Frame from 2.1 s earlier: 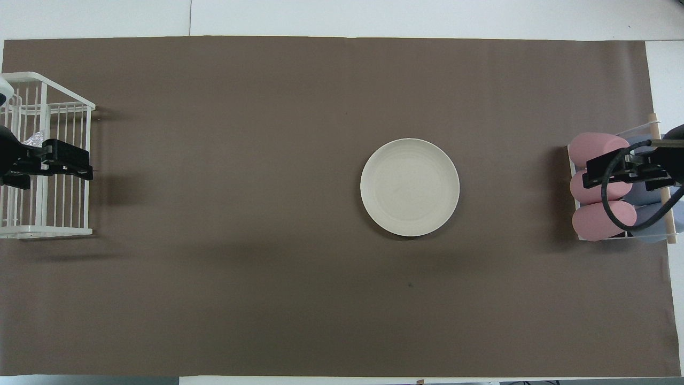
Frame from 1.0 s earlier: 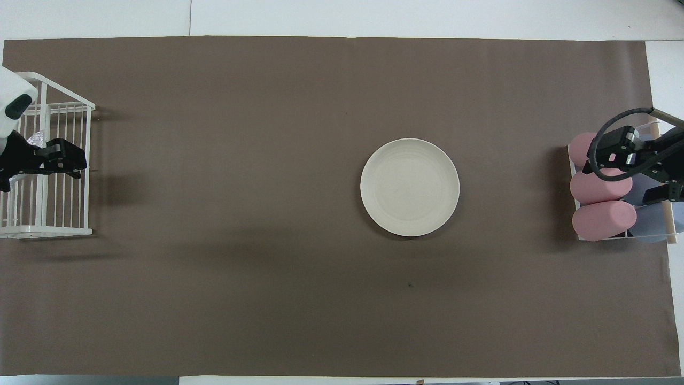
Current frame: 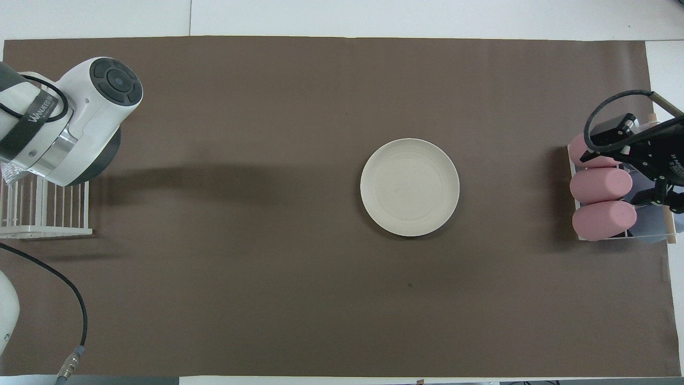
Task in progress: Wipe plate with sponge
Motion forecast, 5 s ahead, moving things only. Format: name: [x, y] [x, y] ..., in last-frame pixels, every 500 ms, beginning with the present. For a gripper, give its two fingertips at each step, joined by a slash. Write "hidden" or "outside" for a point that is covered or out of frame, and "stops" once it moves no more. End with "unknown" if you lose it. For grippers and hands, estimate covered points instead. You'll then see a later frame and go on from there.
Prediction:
silver mesh sponge: [25, 156] [25, 156] [25, 156] [25, 156] [34, 160] [50, 166] [100, 170] [162, 171] [205, 187] [262, 220] [306, 244]
robot's left gripper: [57, 141]/outside [53, 134]/outside [52, 140]/[1, 133] [62, 144]/[13, 138] [39, 143]/[23, 142] [41, 142]/[37, 142] [104, 147]/[100, 148] [155, 148]/[153, 150] [186, 162]/[185, 164] [246, 195]/[246, 197] [293, 229]/[293, 230]
robot's right gripper: [633, 196]/[585, 157] [605, 203]/[566, 155] [576, 207]/[543, 155] [506, 229]/[485, 170] [484, 227]/[464, 166] [484, 226]/[460, 167] [478, 225]/[452, 168] [427, 228]/[406, 173] [427, 230]/[405, 172] [424, 230]/[402, 174] [367, 249]/[346, 195]

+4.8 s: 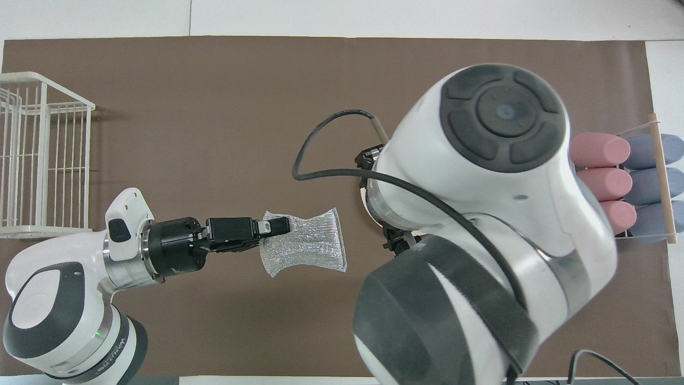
silver mesh sponge: [305, 242] [308, 247] [305, 245] [303, 244] [300, 241] [306, 234] [341, 214] [442, 180] [467, 179] [430, 190] [407, 197]
robot's left gripper: [285, 222]/[286, 223] [292, 227]/[292, 227] [291, 226]/[291, 227] [288, 225]/[289, 225] [287, 224]/[288, 224] [287, 224]/[288, 224] [281, 220]/[288, 227] [271, 219]/[283, 230] [281, 233]/[275, 244] [256, 222]/[237, 233] [231, 211]/[198, 216]
robot's right gripper: [390, 241]/[367, 186] [359, 270]/[341, 213] [318, 271]/[307, 212] [311, 265]/[302, 208] [312, 251]/[307, 217] [312, 237]/[311, 228] [333, 220]/[331, 214] [448, 170]/[445, 166] [487, 168]/[483, 165] [420, 180]/[417, 177] [413, 189]/[410, 186]

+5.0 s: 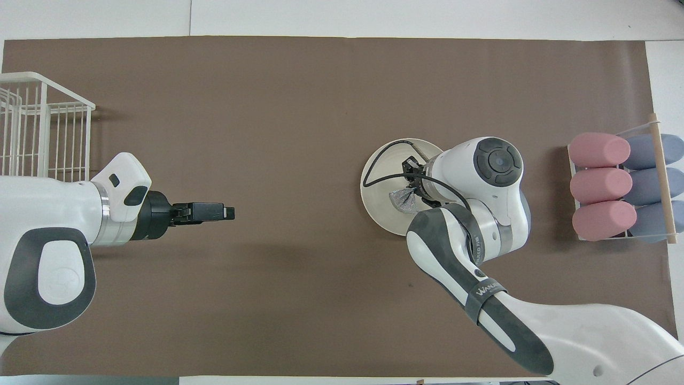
silver mesh sponge: [406, 197] [417, 197] [396, 205] [401, 202] [417, 194] [398, 203] [383, 207] [383, 196] [365, 204] [349, 213] [346, 214]
robot's left gripper: [231, 211]/[199, 216] [228, 209]/[195, 217] [227, 209]/[195, 217] [227, 208]/[194, 217] [219, 205]/[187, 215] [220, 205]/[188, 216] [222, 206]/[189, 216] [233, 199]/[203, 215] [259, 187]/[242, 207] [260, 191]/[254, 208] [325, 217]/[312, 229]
robot's right gripper: [413, 189]/[410, 186] [425, 184]/[422, 182] [406, 192]/[403, 190] [398, 198]/[395, 195] [430, 179]/[427, 177] [393, 197]/[390, 194] [388, 198]/[385, 195] [393, 186]/[390, 181] [380, 199]/[379, 193] [364, 208]/[363, 203] [359, 208]/[358, 202]

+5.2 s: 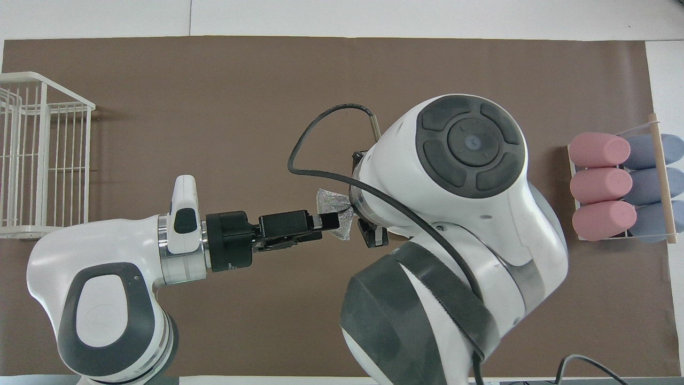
silver mesh sponge: [345, 213] [346, 211] [345, 208] [344, 204] [335, 196] [312, 199] [284, 207] [231, 218] [188, 234] hidden [75, 231]
robot's left gripper: [336, 218]/[321, 230] [347, 217]/[335, 225] [340, 215]/[338, 217] [339, 214]/[338, 215] [331, 209]/[330, 210] [306, 209]/[305, 210] [282, 217]/[280, 218] [231, 224]/[228, 225] [175, 239]/[172, 239] [126, 239]/[123, 239] [83, 219]/[79, 219]
robot's right gripper: [359, 207]/[358, 202] [359, 207]/[358, 201] [358, 205]/[357, 200] [364, 220]/[357, 181] [427, 193]/[399, 143] [531, 152]/[484, 119] [592, 149]/[536, 142] [628, 161]/[570, 165] [645, 174]/[586, 172] [653, 178]/[595, 175] [646, 177]/[588, 176]

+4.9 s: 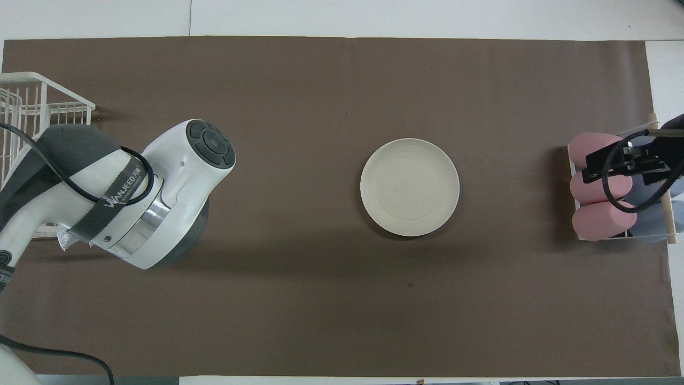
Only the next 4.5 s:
silver mesh sponge: [75, 231] hidden hidden hidden hidden [28, 167] stops
robot's left gripper: [91, 230]/[87, 230] [53, 183]/[50, 183] [36, 168]/[33, 168] [36, 166]/[33, 166] [41, 166]/[32, 167] [63, 161]/[15, 166] [73, 153]/[21, 164] [84, 152]/[26, 171] [86, 157]/[27, 175] [76, 165]/[18, 182]

